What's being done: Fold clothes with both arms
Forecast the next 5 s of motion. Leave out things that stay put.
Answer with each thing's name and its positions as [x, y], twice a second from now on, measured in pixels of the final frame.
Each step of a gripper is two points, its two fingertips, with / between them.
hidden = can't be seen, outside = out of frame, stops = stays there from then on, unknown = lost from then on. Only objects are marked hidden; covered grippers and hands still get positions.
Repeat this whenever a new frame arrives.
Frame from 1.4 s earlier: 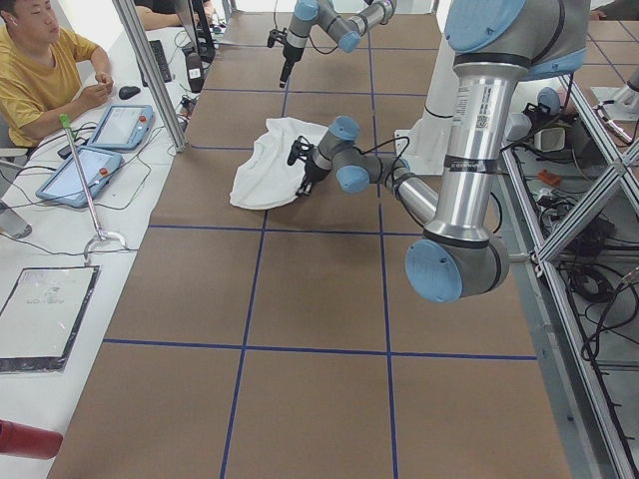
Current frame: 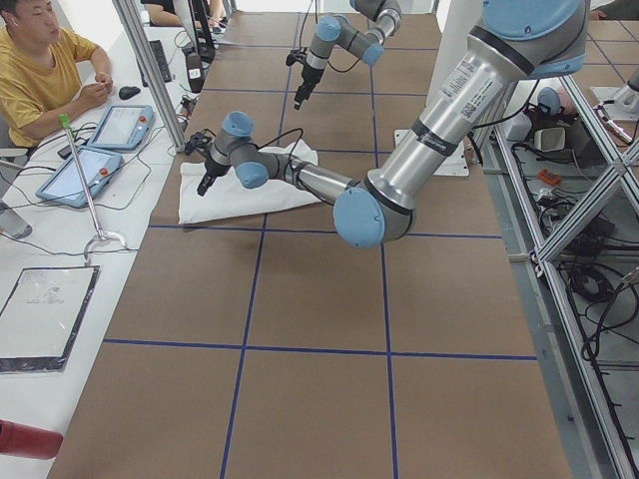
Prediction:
white cloth: [248, 185] [248, 184] [249, 184] [249, 184] [248, 184] [247, 184] [247, 183] [248, 183] [249, 183] [249, 181] [260, 173]
robot's left gripper: [204, 195]/[212, 183] [215, 197]/[227, 178] [221, 198]/[233, 179] [223, 199]/[234, 180] [223, 200]/[234, 181] [224, 199]/[235, 180] [272, 196]/[277, 175] [316, 194]/[314, 175] [318, 194]/[316, 182] [317, 185]/[317, 184] [319, 163]/[319, 162]
robot's right gripper: [296, 114]/[306, 105] [299, 143]/[312, 134] [304, 154]/[317, 145] [307, 157]/[318, 149] [308, 159]/[314, 155] [304, 153]/[305, 152] [301, 148]/[302, 148] [301, 147]/[302, 147] [301, 146]/[303, 146] [303, 144]/[304, 144] [309, 133]/[310, 133]

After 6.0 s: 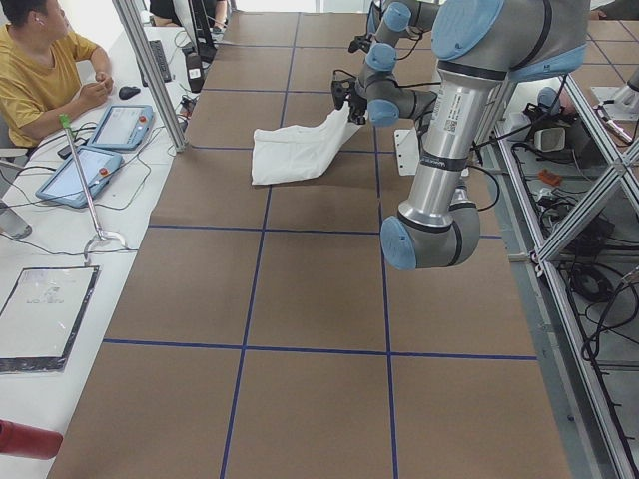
white cloth: [302, 149] [294, 151] [288, 153] [281, 154] [276, 155] [272, 155] stops
robot's left gripper: [350, 121]/[349, 120] [327, 127]/[327, 126] [285, 134]/[285, 133] [253, 149]/[253, 148] [241, 159]/[241, 157] [242, 165]/[245, 148] [253, 178]/[257, 162] [226, 185]/[229, 170] [211, 174]/[215, 158] [232, 163]/[241, 146] [234, 191]/[251, 173]
robot's right gripper: [356, 97]/[357, 97] [329, 96]/[329, 96] [295, 108]/[296, 108] [272, 116]/[273, 115] [259, 124]/[262, 121] [253, 124]/[264, 112] [256, 121]/[266, 108] [257, 121]/[266, 108] [258, 122]/[267, 110] [259, 109]/[266, 97] [265, 64]/[265, 53]

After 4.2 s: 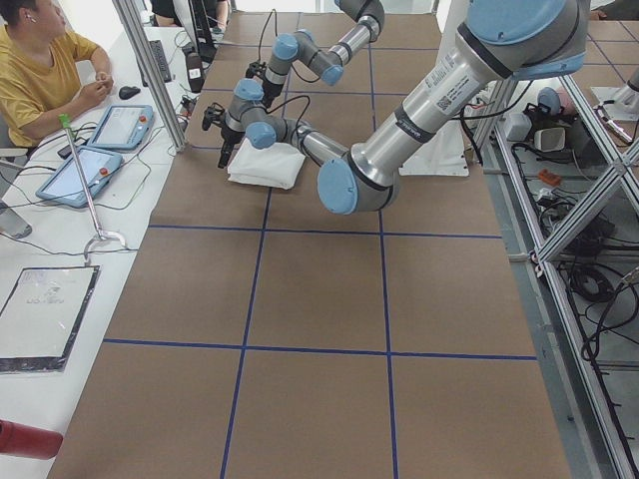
robot's left gripper: [220, 167]/[225, 150] [236, 166]/[248, 150] [237, 218]/[254, 197] [248, 286]/[262, 258] [279, 334]/[292, 300] [306, 341]/[315, 305] stops
robot's right gripper: [258, 120]/[267, 108] [261, 95]/[265, 83] [272, 48]/[271, 37] [303, 16]/[300, 7] [314, 3]/outside [319, 3]/outside stops

